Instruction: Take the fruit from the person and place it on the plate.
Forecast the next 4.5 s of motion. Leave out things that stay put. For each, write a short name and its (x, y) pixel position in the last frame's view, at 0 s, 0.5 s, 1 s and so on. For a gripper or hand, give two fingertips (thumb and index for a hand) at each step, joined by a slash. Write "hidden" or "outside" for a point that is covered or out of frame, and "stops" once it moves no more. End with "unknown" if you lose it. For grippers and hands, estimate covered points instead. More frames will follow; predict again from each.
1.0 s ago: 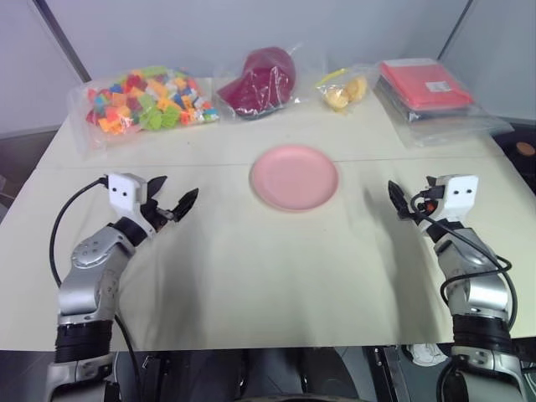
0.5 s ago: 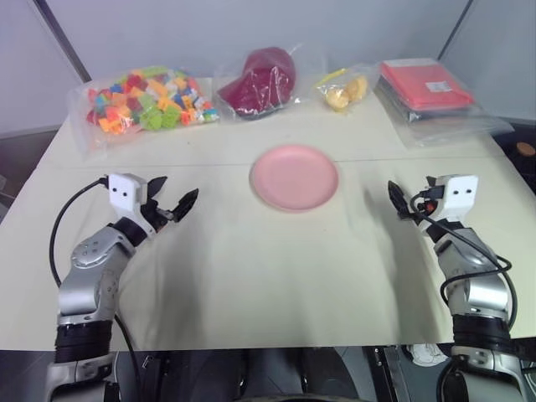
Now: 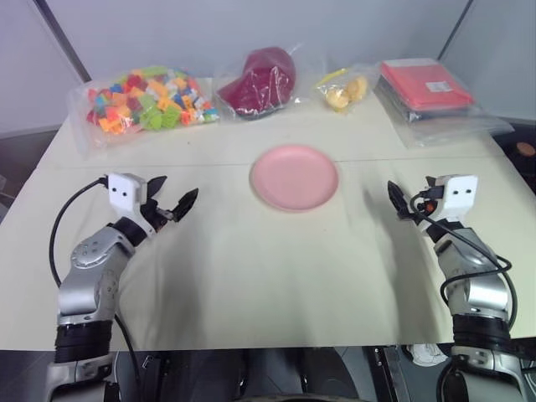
orange fruit: hidden hidden hidden (221, 127) (226, 129) (228, 127) (227, 129) (257, 144) (292, 158) (307, 159)
left gripper: (167, 176)/(198, 188) (166, 176)/(198, 188) (165, 176)/(197, 188) (164, 176)/(196, 188) (175, 158)/(206, 174) (198, 131)/(230, 147) (210, 125)/(238, 137) (245, 138)/(270, 152) (271, 147)/(295, 160) (230, 120)/(260, 131)
right gripper: (388, 180)/(425, 176) (384, 182)/(421, 176) (379, 185)/(414, 176) (361, 197)/(389, 180) (340, 207)/(364, 185) (329, 208)/(352, 186) (331, 211)/(355, 192) (330, 213)/(355, 194) (331, 214)/(358, 196) (342, 204)/(369, 188)
human hand: outside outside outside (216, 111)/(220, 124) (222, 113)/(226, 125) (224, 111)/(228, 125) (228, 105)/(239, 132) (452, 142)/(454, 157) outside outside

